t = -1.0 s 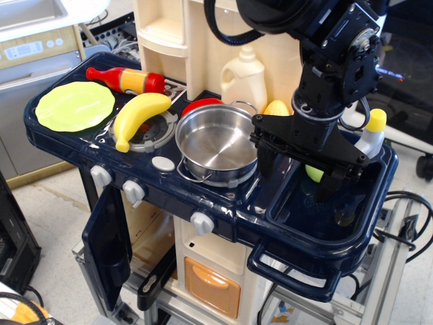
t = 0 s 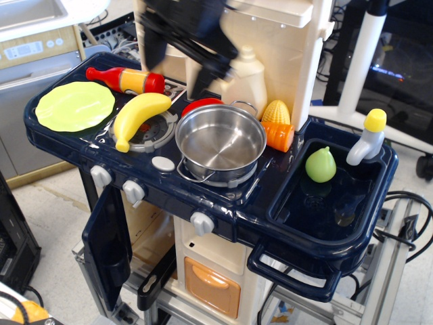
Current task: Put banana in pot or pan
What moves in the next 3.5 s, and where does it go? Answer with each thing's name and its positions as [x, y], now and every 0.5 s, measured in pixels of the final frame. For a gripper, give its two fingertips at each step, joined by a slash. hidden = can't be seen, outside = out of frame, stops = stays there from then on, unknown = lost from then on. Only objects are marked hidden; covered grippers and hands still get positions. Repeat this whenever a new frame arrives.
yellow toy banana: [137, 115] [137, 115] [137, 115] [138, 116] [141, 121] [145, 88] [185, 77] [200, 87]
black robot gripper: [151, 70]/[195, 95] [112, 63]/[150, 88] [105, 86]/[139, 107] [117, 111]/[147, 128] [122, 126]/[145, 139] [126, 93]/[150, 105] [163, 81]/[190, 96] [176, 93]/[204, 107]

